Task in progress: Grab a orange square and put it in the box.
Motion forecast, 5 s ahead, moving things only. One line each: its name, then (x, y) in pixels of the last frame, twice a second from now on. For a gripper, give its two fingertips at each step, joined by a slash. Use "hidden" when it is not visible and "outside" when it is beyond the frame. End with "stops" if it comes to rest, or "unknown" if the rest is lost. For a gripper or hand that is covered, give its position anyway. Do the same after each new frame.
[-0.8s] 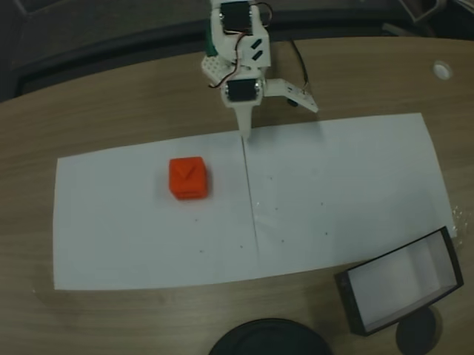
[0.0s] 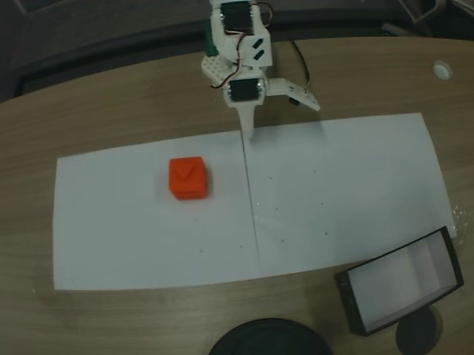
orange cube: (188, 178) (188, 178) (188, 178) (188, 178) (188, 178) (198, 177) (389, 123) (432, 204) (413, 250) (399, 272) (391, 288)
gripper: (250, 149)/(250, 149) (213, 140)/(215, 144) (200, 149)/(214, 141) (184, 172)/(200, 144) (191, 181)/(204, 150) (201, 197)/(207, 178) (409, 147)/(390, 139) (470, 200)/(453, 197) (431, 259)/(415, 251) (431, 258)/(404, 244) (408, 227)/(407, 227)

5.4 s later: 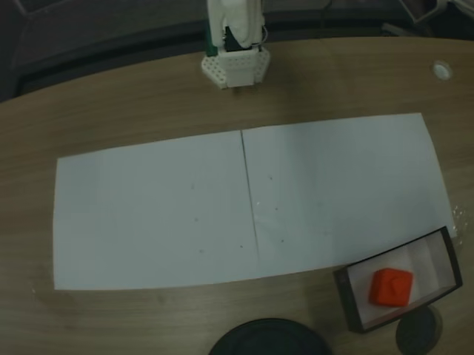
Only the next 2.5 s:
gripper: (242, 20)/(242, 20) outside outside (241, 54)/(241, 54) (259, 151)/(259, 151) (255, 148)/(255, 148)

